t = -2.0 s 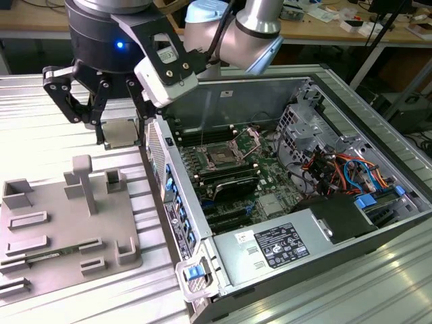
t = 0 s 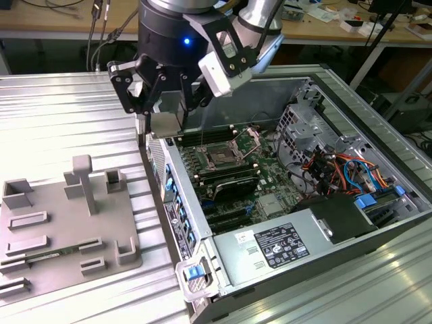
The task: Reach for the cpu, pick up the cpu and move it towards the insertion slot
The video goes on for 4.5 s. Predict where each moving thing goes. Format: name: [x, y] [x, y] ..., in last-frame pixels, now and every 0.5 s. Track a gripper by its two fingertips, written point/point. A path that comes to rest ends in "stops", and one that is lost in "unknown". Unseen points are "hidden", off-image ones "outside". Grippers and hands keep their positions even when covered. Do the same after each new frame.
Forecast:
square silver CPU: [165, 124] [174, 119] [183, 114] [193, 109] [202, 103] [210, 100] [218, 97] [224, 95] [228, 93] [232, 91]
gripper: [181, 125]/[151, 128] [188, 120]/[159, 124] [192, 116]/[164, 119] [198, 109]/[171, 112] [205, 105]/[179, 107] [221, 100]/[197, 102] [228, 97]/[206, 99] [234, 95]/[212, 97] [236, 92]/[215, 94] [240, 91]/[219, 93]

